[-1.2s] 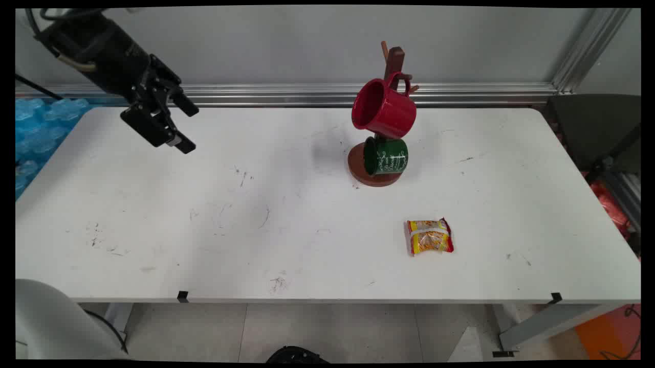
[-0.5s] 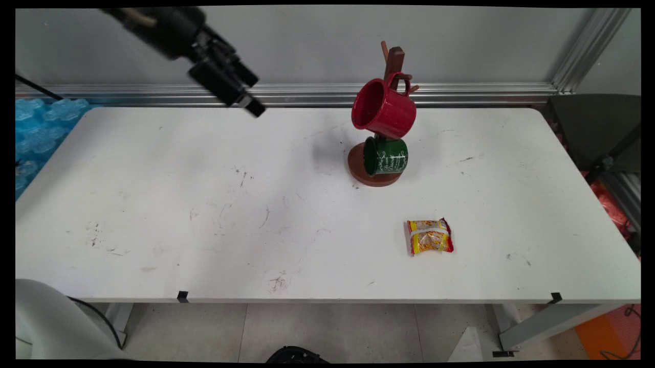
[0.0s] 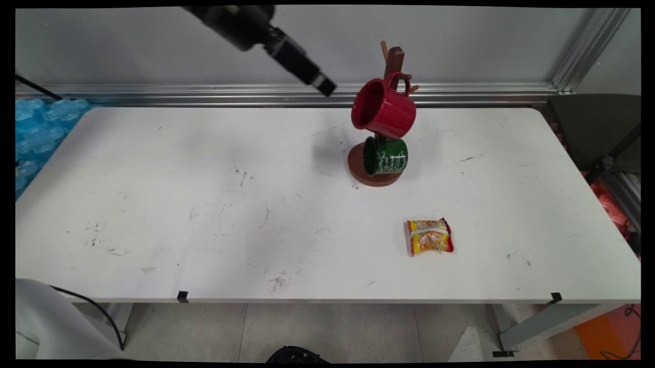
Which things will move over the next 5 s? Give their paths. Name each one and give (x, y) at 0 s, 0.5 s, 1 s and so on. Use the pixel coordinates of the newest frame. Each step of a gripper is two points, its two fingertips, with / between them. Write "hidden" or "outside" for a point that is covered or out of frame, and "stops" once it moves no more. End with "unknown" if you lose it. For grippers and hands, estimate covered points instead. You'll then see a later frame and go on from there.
red mug: (385, 106) (385, 106) (385, 106) (385, 106) (386, 107) (389, 106) (393, 103) (376, 107) (321, 116) (277, 115) (258, 114)
black gripper: (330, 91)/(323, 86) (373, 97)/(363, 95) (393, 104)/(380, 103) (401, 111)/(386, 110) (406, 117)/(391, 116) (405, 117)/(396, 116) (410, 113)/(401, 113) (391, 121)/(383, 118) (331, 132)/(326, 125) (283, 132)/(280, 125) (261, 132)/(260, 124)

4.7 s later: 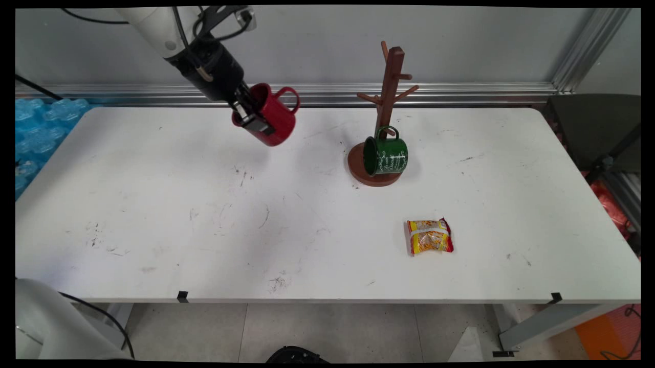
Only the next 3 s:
red mug: (266, 113) (254, 114) (250, 123) (247, 132) (242, 139) stops
black gripper: (271, 131)/(269, 124) (256, 133)/(255, 125) (249, 141)/(248, 132) (242, 149)/(243, 140) (236, 155)/(237, 146) (235, 160)/(238, 145) (235, 164)/(241, 142)

